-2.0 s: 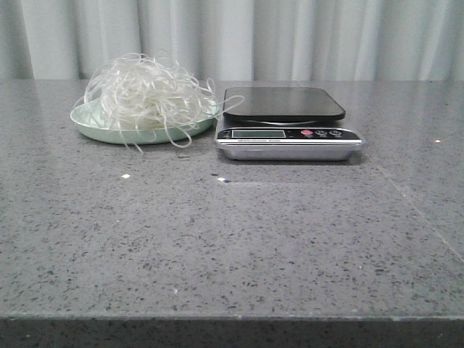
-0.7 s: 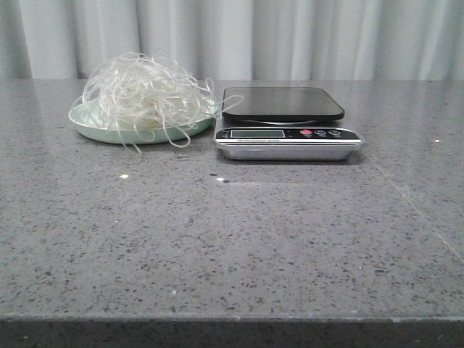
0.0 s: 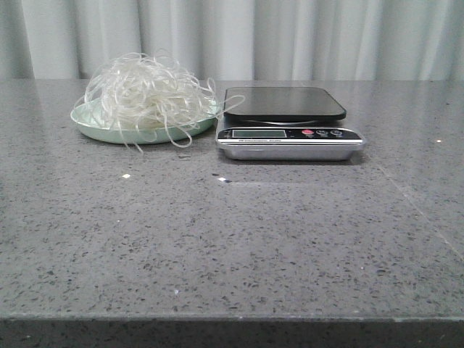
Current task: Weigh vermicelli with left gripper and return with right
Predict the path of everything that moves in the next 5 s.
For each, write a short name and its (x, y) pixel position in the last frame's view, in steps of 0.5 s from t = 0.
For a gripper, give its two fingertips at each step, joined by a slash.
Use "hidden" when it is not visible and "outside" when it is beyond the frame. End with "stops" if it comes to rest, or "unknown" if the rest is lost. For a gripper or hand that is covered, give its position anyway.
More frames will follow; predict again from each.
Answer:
white vermicelli bundle: (149, 96) (149, 96) (150, 101) (174, 72) (265, 54) (275, 76) stops
left gripper: outside outside (110, 96)/(178, 102) (132, 56)/(188, 54) (239, 23)/(276, 16) (229, 52)/(293, 48) outside outside outside outside outside

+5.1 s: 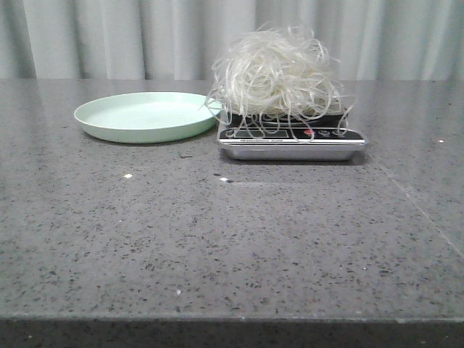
white vermicelli bundle: (276, 76) (276, 76) (276, 78) (232, 84) (187, 90) (150, 95) (148, 96) stops
right gripper: outside outside (239, 30)/(298, 30) (201, 45)/(252, 42) (162, 59)/(205, 53) (131, 70)/(167, 62) outside outside outside outside outside

